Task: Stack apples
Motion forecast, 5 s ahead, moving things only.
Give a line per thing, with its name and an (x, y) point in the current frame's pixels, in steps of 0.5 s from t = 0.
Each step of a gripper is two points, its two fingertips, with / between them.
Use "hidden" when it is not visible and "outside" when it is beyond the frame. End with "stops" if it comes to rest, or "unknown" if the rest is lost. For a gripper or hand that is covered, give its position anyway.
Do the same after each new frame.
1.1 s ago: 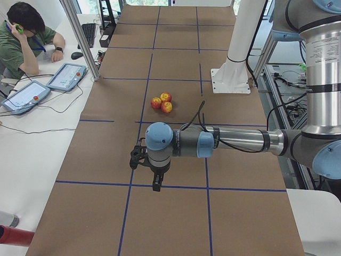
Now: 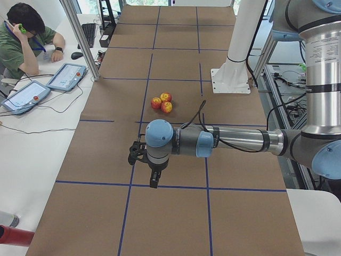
red-yellow apple: hidden hidden (158, 145) (158, 145) (158, 145) (158, 145) (158, 143) (157, 130) (156, 108) (159, 98) (161, 95)
robot gripper: (153, 188)/(155, 183) (153, 168)/(154, 161) (152, 150)/(154, 141) (154, 152)/(155, 142) (155, 153)/(156, 142) (156, 152)/(157, 142) (156, 149)/(157, 141) (156, 136)/(157, 128) (157, 114)/(155, 105) (162, 103)/(158, 96) (163, 100)/(160, 93)

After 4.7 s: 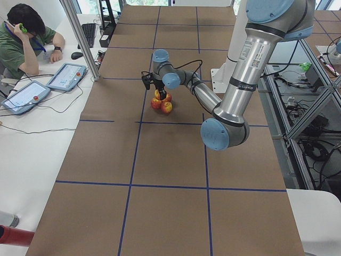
robot gripper: (163, 99)/(159, 92) (164, 101)/(160, 94) (164, 102)/(161, 94) (165, 102)/(162, 95) (166, 103)/(162, 95) (164, 100)/(160, 93) (156, 117)/(154, 109) (147, 139)/(147, 132) (142, 160)/(144, 154) (149, 180)/(150, 175) (152, 191)/(153, 187)

